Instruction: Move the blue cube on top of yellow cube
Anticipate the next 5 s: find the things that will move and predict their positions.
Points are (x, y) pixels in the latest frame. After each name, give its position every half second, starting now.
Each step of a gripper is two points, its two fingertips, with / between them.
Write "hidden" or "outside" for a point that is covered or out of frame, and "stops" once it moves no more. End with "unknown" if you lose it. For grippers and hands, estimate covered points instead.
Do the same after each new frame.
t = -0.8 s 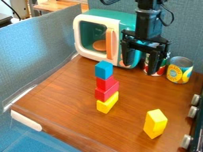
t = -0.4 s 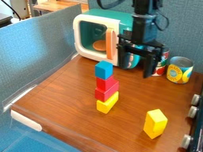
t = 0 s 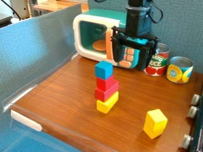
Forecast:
blue cube: (104, 70) (104, 70) (104, 70) (105, 71) (106, 71) (130, 74) (156, 84) (160, 101) (165, 105) (162, 107) (160, 108)
black robot gripper: (117, 61)/(141, 69) (96, 59)/(120, 66) (85, 60)/(108, 66) (91, 65)/(110, 70) (97, 70)/(112, 75) (122, 72)/(136, 78) (147, 80)/(161, 89) (151, 98)/(164, 107) (155, 100)/(169, 112) (153, 102)/(167, 114) (151, 104)/(164, 116)

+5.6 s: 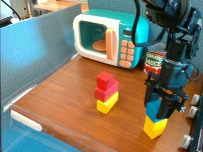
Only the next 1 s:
black robot gripper: (148, 107)/(161, 118) (147, 99)/(165, 112) (139, 79)/(163, 93)

